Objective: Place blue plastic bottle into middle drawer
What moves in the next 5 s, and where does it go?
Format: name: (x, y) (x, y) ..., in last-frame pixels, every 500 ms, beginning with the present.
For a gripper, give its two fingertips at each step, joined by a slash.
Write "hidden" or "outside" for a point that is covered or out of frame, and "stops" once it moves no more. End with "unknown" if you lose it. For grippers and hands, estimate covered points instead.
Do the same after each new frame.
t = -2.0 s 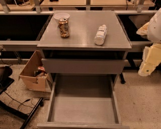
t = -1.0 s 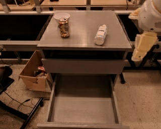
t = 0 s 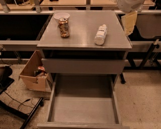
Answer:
clear plastic bottle with blue-white label: (101, 35) (101, 35) (101, 35) (101, 35) (101, 35) (101, 35) (101, 35) (101, 35) (101, 35) (102, 35) (105, 36)
robot gripper with yellow fingers: (110, 0)/(127, 35) (111, 0)/(127, 34) (108, 0)/(126, 31) (103, 4)/(125, 31) (101, 14)/(126, 34) (99, 19)/(126, 33) (97, 10)/(126, 25) (95, 17)/(123, 29) (93, 24)/(120, 33) (93, 30)/(117, 36) (99, 35)/(111, 38)

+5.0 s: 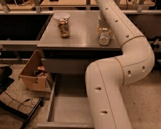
clear plastic bottle with blue-white label: (105, 36) (104, 35) (104, 34) (109, 29) (115, 30) (127, 28) (124, 36) (117, 52) (117, 57) (114, 65) (110, 81)
robot gripper with yellow fingers: (99, 35)/(111, 38) (99, 35)/(111, 37) (99, 33)/(110, 36) (104, 28)/(115, 31) (107, 29)/(121, 34) (117, 24)/(135, 30) (113, 33)/(132, 37) (107, 51)/(125, 53) (107, 56)/(124, 57) (105, 64)/(121, 65) (101, 81)/(114, 79)

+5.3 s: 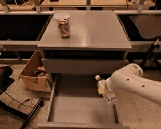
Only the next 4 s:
clear plastic bottle with blue-white label: (106, 91) (100, 94) (94, 101) (94, 103) (95, 104) (95, 104) (96, 107) (96, 110) (96, 110)
robot gripper with yellow fingers: (99, 93)/(110, 89) (94, 97)/(104, 92) (89, 104)/(98, 99) (89, 105)/(98, 100) (89, 106)/(98, 101) (89, 106)/(99, 101) (86, 107)/(101, 101) (82, 106)/(102, 98) (80, 102)/(99, 93)

